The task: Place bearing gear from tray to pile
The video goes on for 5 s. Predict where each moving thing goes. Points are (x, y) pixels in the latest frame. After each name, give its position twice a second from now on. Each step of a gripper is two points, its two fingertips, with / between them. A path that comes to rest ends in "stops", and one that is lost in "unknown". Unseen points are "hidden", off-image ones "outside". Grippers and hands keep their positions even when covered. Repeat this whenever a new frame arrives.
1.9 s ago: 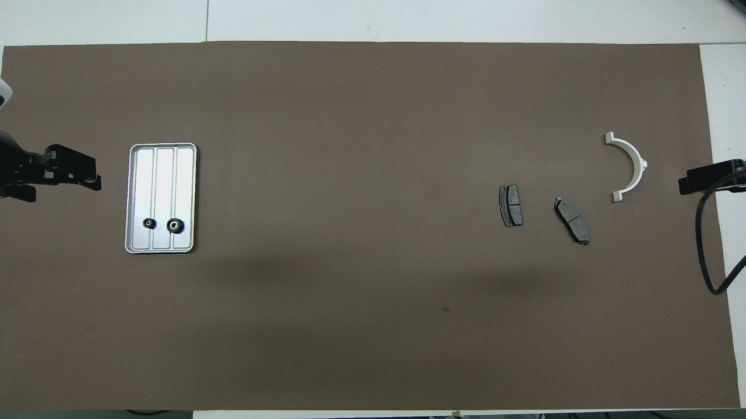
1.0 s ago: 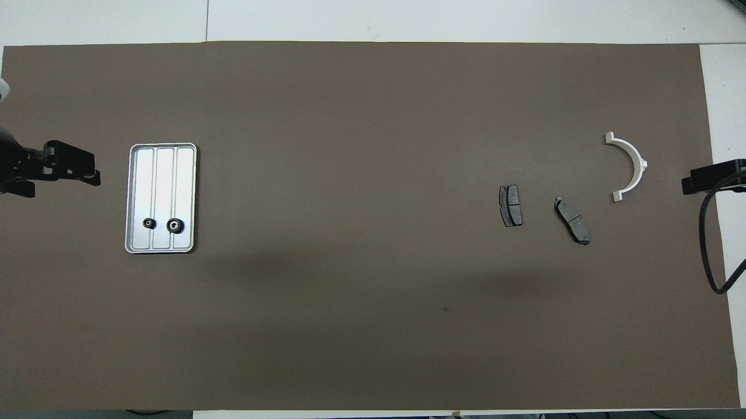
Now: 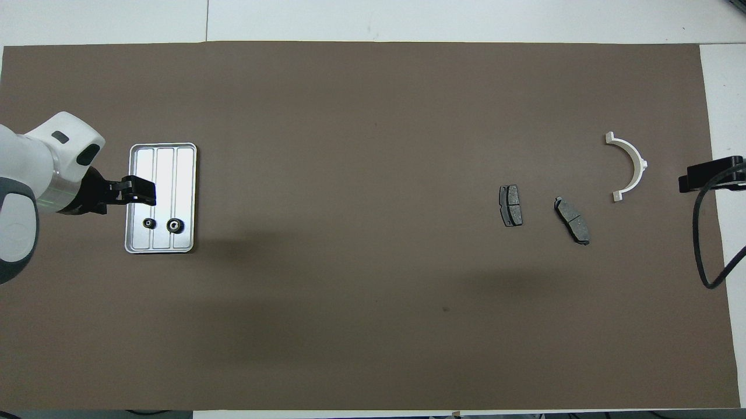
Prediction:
large black bearing gear: (175, 226) (175, 226) (175, 226) (175, 226) (175, 226) (175, 226) (175, 226) (175, 226) (174, 224) (180, 215) (235, 199)
robot's left gripper: (155, 201)/(110, 209) (171, 208)/(139, 215) (183, 207)/(149, 215) (179, 213)/(149, 220) (181, 216)/(151, 222) (184, 219)/(155, 225) (182, 219)/(160, 224) (182, 221)/(161, 225) (180, 221)/(165, 224) (177, 208)/(161, 212) (249, 192)/(234, 199)

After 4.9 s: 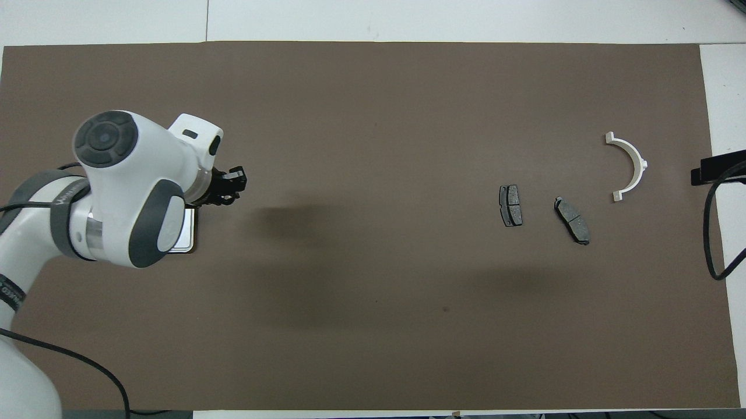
large black bearing gear: (226, 198) (274, 201) hidden hidden hidden hidden (378, 211) (378, 211) (378, 211) (378, 211) hidden
robot's left gripper: (231, 191)/(215, 197) (315, 195)/(300, 203) (376, 193)/(363, 201) (385, 198)/(373, 206) (383, 200)/(371, 208) (381, 203)/(369, 212) (382, 194)/(357, 213) (326, 174)/(290, 197) (229, 190)/(185, 205) (179, 199)/(136, 202) (166, 210)/(132, 210)
robot's right gripper: outside/(697, 177) outside/(701, 177) outside/(702, 177) outside/(702, 177) outside/(702, 177) outside/(698, 176) (737, 156)/(675, 154) (693, 150)/(636, 150) (575, 139)/(525, 137) (468, 164)/(421, 161) (407, 190)/(364, 186)

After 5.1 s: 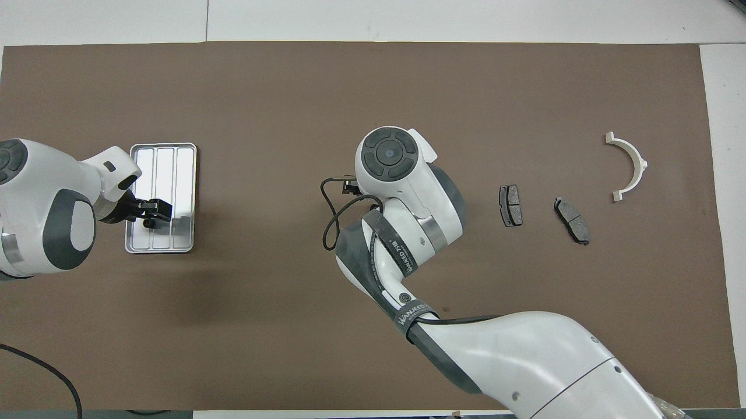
small black bearing gear: (149, 223) (149, 223) (149, 223) (149, 223) (149, 223) (144, 217) (159, 211) (215, 210) hidden hidden hidden
robot's left gripper: (165, 214)/(132, 214) (160, 216)/(130, 217) (161, 220)/(136, 221) (158, 220)/(136, 221) (153, 221)/(142, 221) (153, 218)/(142, 219) (181, 207)/(170, 208) (241, 201)/(231, 205) (324, 196)/(314, 201) (395, 200)/(386, 205) (394, 199)/(386, 204)
robot's right gripper: (403, 194)/(361, 191) (401, 205)/(360, 203) (402, 211)/(363, 209) (400, 212)/(360, 210) (399, 212)/(359, 209) (398, 213)/(361, 210) (386, 212)/(372, 211) (399, 195)/(384, 193) (502, 136)/(485, 136) (596, 128)/(580, 130) (598, 142)/(582, 145)

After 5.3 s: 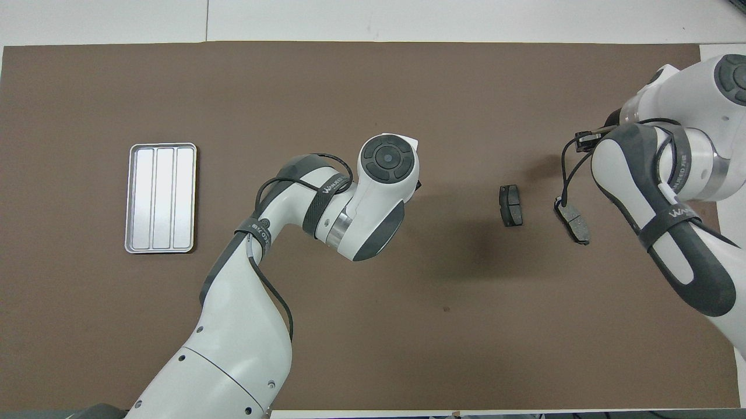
robot's left gripper: (389, 202)/(381, 207) (388, 202)/(379, 208) (390, 193)/(363, 209) (347, 154)/(311, 184) (233, 152)/(184, 181) (109, 173)/(51, 202) (71, 170)/(11, 195) (85, 176)/(26, 199) (84, 182)/(26, 204) stops
robot's right gripper: (589, 150)/(574, 153) (593, 157)/(578, 160) (595, 159)/(573, 163) (604, 146)/(564, 152) (571, 121)/(524, 125) (467, 150)/(419, 149) (418, 188)/(376, 185) (416, 198)/(376, 195) (403, 205)/(363, 203) (406, 208)/(370, 206) (403, 209)/(374, 207)

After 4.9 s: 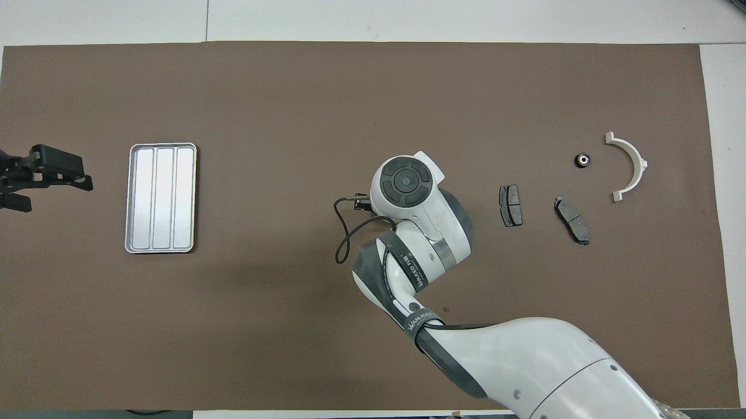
robot's right gripper: (405, 209)/(372, 207) (393, 209)/(383, 208) (420, 183)/(410, 182) (510, 133)/(499, 133) (540, 130)/(529, 131) (553, 145)/(544, 146) (549, 160)/(540, 162) (553, 168)/(544, 169) (572, 152)/(534, 159) (614, 122)/(567, 129) (701, 136)/(639, 143)

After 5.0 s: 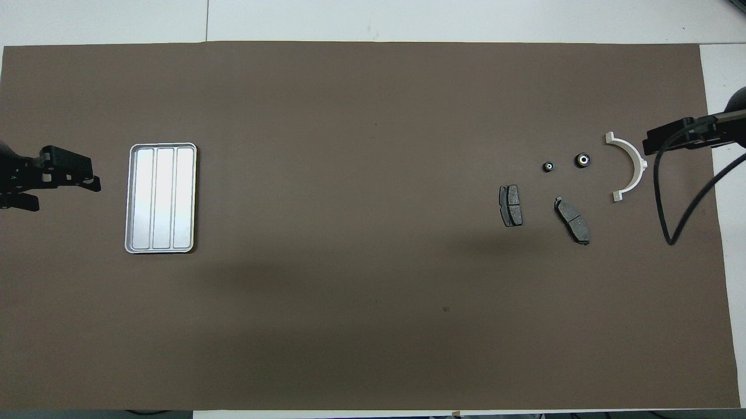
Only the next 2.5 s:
robot's right gripper: (709, 139)/(646, 146) outside/(693, 165) outside/(694, 177) outside/(687, 188) (738, 190)/(674, 193) (727, 185)/(665, 188)

